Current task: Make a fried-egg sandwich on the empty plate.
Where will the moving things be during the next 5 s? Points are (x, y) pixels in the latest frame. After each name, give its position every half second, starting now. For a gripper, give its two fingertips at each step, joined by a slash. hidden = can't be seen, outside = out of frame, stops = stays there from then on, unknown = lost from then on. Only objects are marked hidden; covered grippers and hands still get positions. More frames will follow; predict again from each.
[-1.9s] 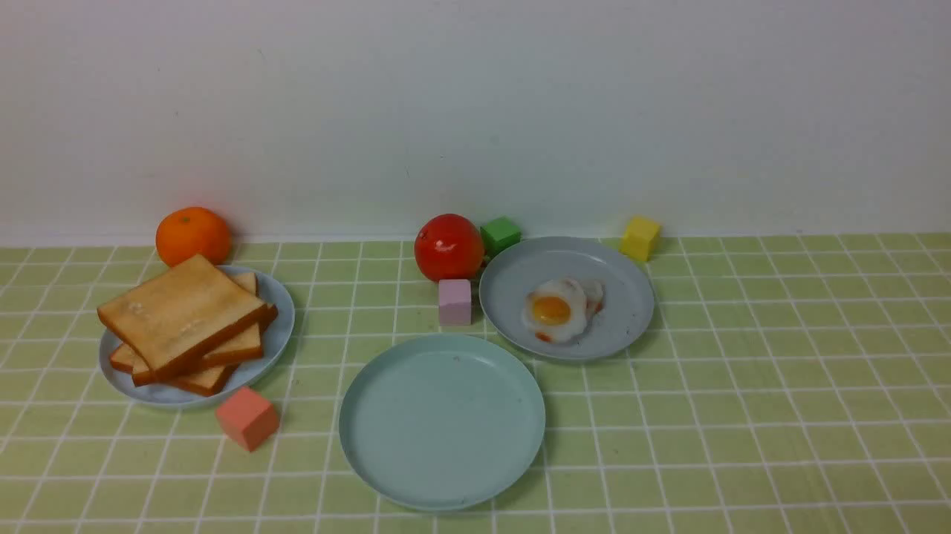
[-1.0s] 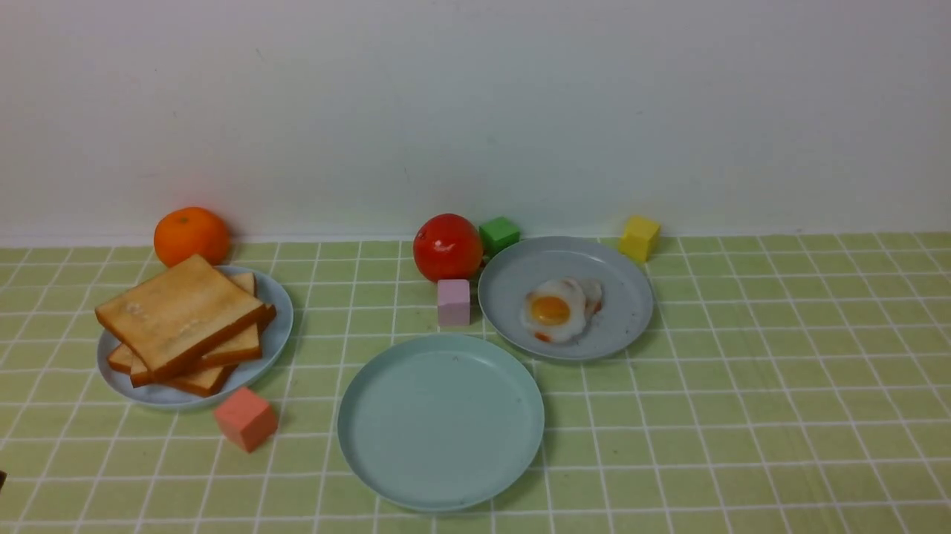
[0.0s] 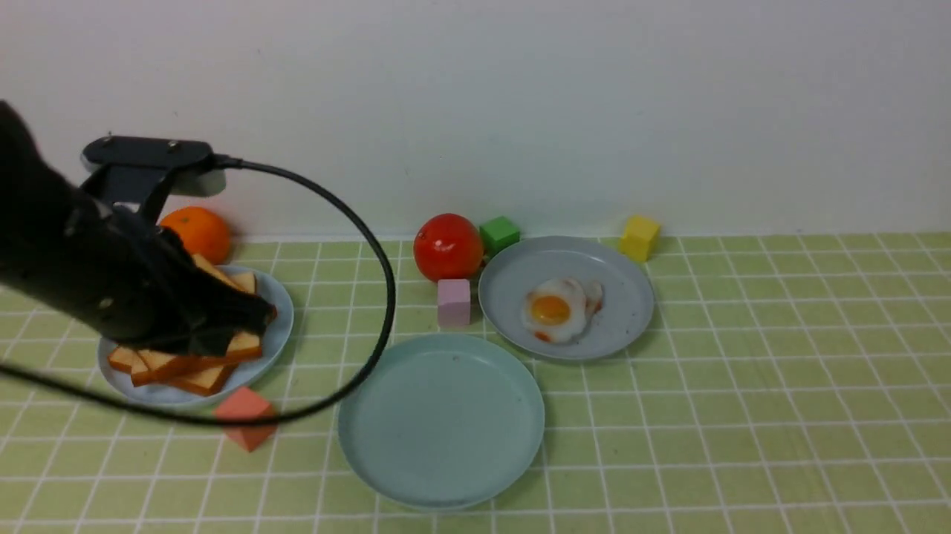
toast slice: (181, 313) (181, 313) (181, 313) (173, 303) (238, 319) (375, 369) (403, 396) (426, 418) stops
robot's left gripper: (218, 343)/(218, 343) (203, 314)/(209, 316) (209, 304)/(241, 328) (220, 321)/(228, 329) (228, 254)/(235, 259) (451, 400)/(456, 408) (453, 404)/(480, 444) (412, 276)/(412, 276) (153, 461)/(153, 461) (189, 442)/(189, 442) (190, 439)/(190, 439)
robot's right gripper: outside outside outside outside outside outside outside (880, 422)/(892, 420) (711, 356)/(731, 360) (622, 302)/(649, 308) (564, 279)/(592, 282)

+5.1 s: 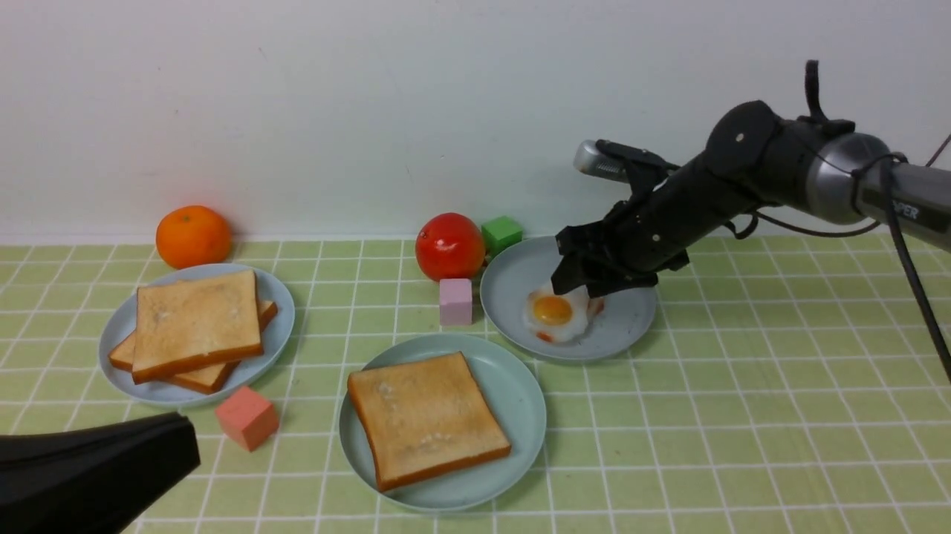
fried egg: (554, 310) (554, 310) (553, 310) (552, 310) (551, 310) (556, 291) (523, 297) (438, 382) (432, 405) stops
robot's left gripper: (190, 439)/(190, 439) (191, 439)/(191, 439) (191, 439)/(191, 439) (191, 439)/(191, 439) (191, 439)/(191, 439) (191, 442)/(192, 443) (179, 467)/(180, 468) (177, 466)/(178, 467) (176, 465)/(179, 468) (259, 507)/(262, 510) (273, 367)/(273, 367)
robot's right gripper: (555, 285)/(586, 288) (551, 280)/(590, 280) (543, 286)/(582, 283) (553, 293)/(575, 291) (562, 276)/(568, 276) (567, 246)/(573, 246) (514, 279)/(520, 279) (443, 340)/(449, 341) (451, 366)/(483, 371) (654, 301)/(666, 299) (871, 338)/(873, 337)

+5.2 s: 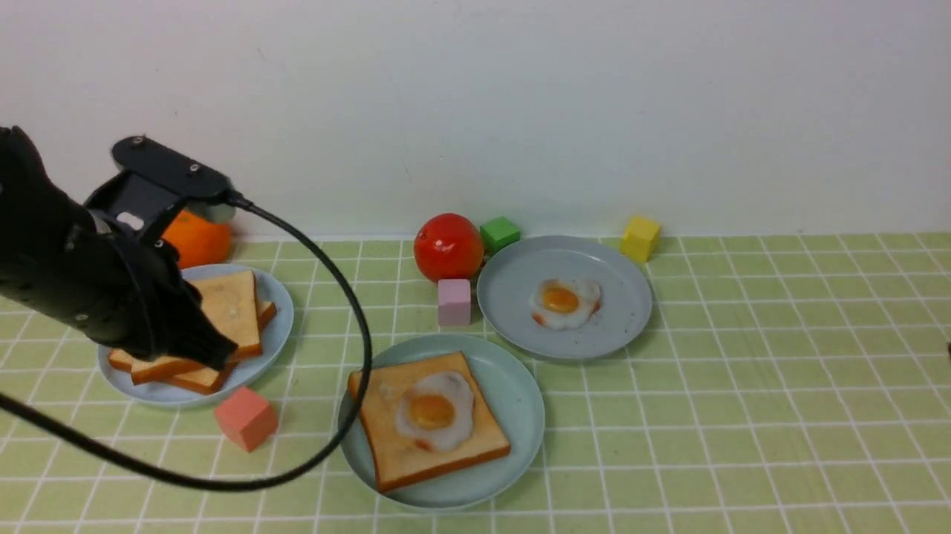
toast slice: (196, 325) (196, 325) (197, 324) (200, 304) (296, 322) (435, 394) (434, 401) stops
robot's left gripper: (201, 340)/(201, 340) (158, 349)/(167, 360) (173, 338)/(196, 371) (185, 351)/(188, 355) (309, 309)/(313, 315) (431, 432)/(433, 437) (423, 433)/(432, 453) (456, 363)/(482, 393) (316, 437)/(316, 437) outside outside
robot's right gripper: (949, 362)/outside outside outside outside outside outside outside outside outside outside outside

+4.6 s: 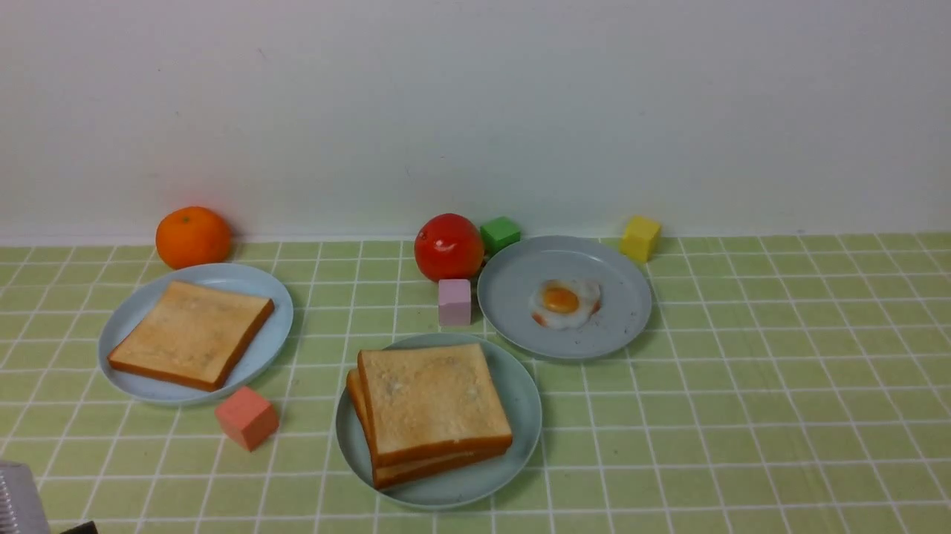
robot's left gripper: outside outside outside outside outside (198, 524)/(198, 524) outside stops

